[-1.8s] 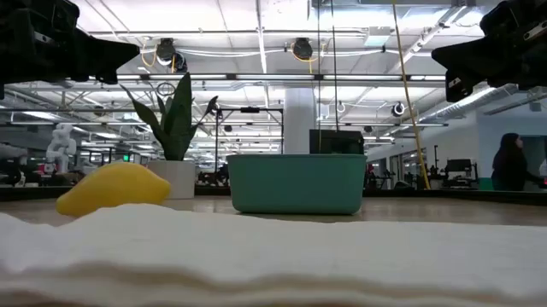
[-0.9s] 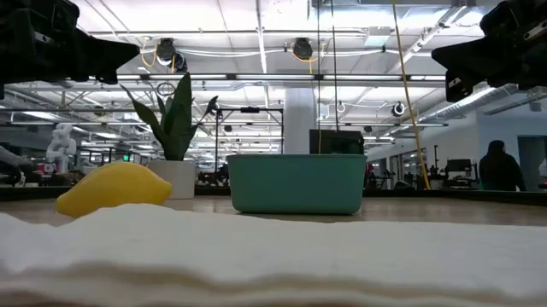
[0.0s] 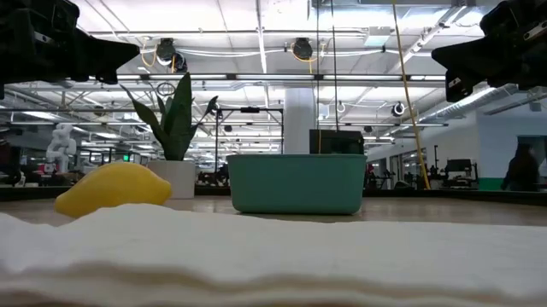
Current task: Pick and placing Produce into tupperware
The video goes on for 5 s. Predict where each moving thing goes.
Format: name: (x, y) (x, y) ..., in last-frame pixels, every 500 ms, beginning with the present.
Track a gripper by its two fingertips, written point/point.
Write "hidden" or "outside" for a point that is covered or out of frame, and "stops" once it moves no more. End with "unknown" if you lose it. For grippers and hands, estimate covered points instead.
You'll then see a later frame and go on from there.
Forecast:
robot's left gripper: (139, 50)/(137, 49) (139, 50)/(137, 49) (139, 50)/(137, 49) (139, 50)/(137, 49) (139, 49)/(137, 48) (139, 48)/(137, 47) (138, 40)/(136, 38) (141, 47)/(140, 45) stops
robot's right gripper: (432, 65)/(432, 65) (432, 65)/(432, 65) (432, 65)/(432, 65) (432, 65)/(432, 65) (432, 65)/(432, 65) (432, 65)/(432, 65) (432, 65)/(432, 65) (432, 65)/(432, 65) (432, 66)/(432, 66) (419, 62)/(416, 66) (410, 55)/(403, 65)

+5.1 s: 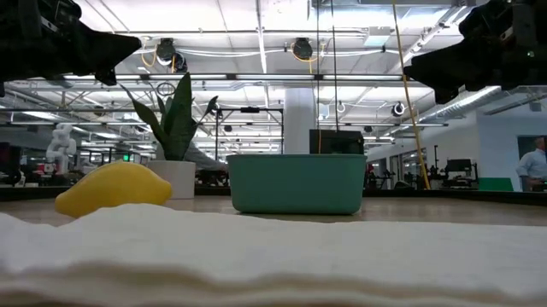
robot's left gripper: (141, 44)/(139, 42) (141, 44)/(139, 42) (141, 44)/(139, 42) (141, 44)/(139, 42) (141, 45)/(140, 44) (141, 46)/(140, 45) (141, 48)/(140, 46) (142, 49)/(141, 48) (144, 54)/(143, 53) stops
robot's right gripper: (409, 58)/(403, 66) (405, 63)/(405, 63) (398, 57)/(398, 57) (363, 51)/(363, 51) (329, 58)/(329, 58) (315, 91)/(315, 91) (317, 96)/(317, 96) (313, 99)/(313, 99) (296, 98)/(296, 98) (293, 113)/(293, 113) (298, 118)/(298, 118)

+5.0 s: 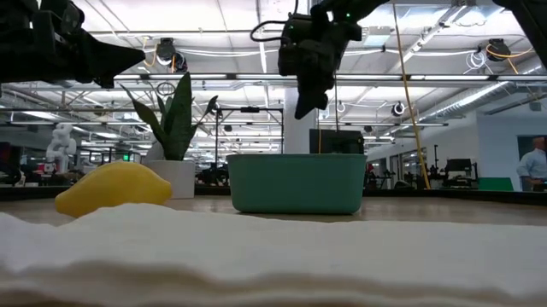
robot's right gripper: (298, 118)/(298, 118) (296, 126)/(296, 126) (303, 141)/(303, 141) (291, 141)/(291, 141) (296, 139)/(295, 141) (296, 136)/(292, 143) (301, 167)/(299, 175) (297, 167)/(299, 179) (304, 180)/(305, 187) (304, 192)/(304, 197) (299, 189)/(300, 194)

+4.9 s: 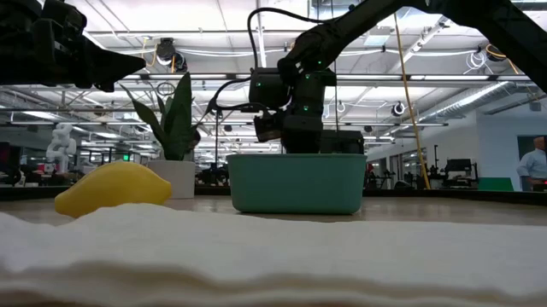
robot's right gripper: (299, 189)/(299, 194) (296, 188)/(302, 194) (296, 189)/(300, 194) (296, 188)/(299, 192) (300, 189)/(302, 193) (303, 188)/(304, 194) (304, 188)/(302, 194) (297, 185)/(295, 190) (299, 137)/(279, 139) (315, 160)/(279, 151) (315, 177)/(278, 166)

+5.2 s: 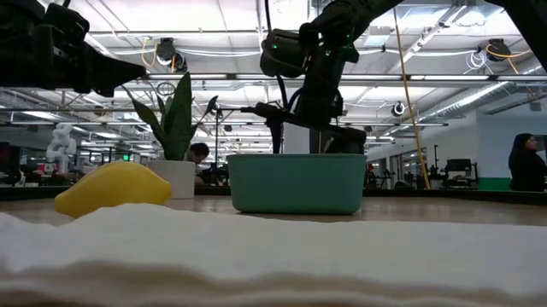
robot's right gripper: (316, 176)/(279, 166) (315, 189)/(278, 178) (319, 190)/(280, 180) (318, 191)/(278, 180) (315, 191)/(282, 181) (315, 199)/(285, 191) (306, 196)/(285, 189) (296, 190)/(276, 182) (290, 164)/(272, 154) (270, 105)/(255, 93) (269, 100)/(256, 90)

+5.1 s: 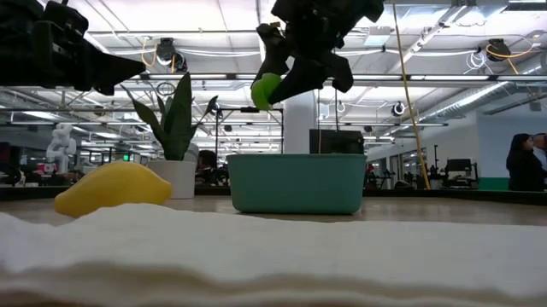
green tennis ball: (269, 92) (261, 58) (265, 48) (271, 45) (276, 48) (279, 60) (284, 75) (296, 89) (307, 95) (312, 106) (314, 121)
robot's right gripper: (269, 98)/(256, 89) (258, 57)/(247, 56) (256, 29)/(247, 38) (265, 18)/(254, 33) (276, 41)/(264, 57) (275, 41)/(264, 57) (279, 79)/(274, 91) (290, 87)/(287, 100) (300, 84)/(299, 98) (305, 113)/(303, 124) (305, 124)/(301, 134)

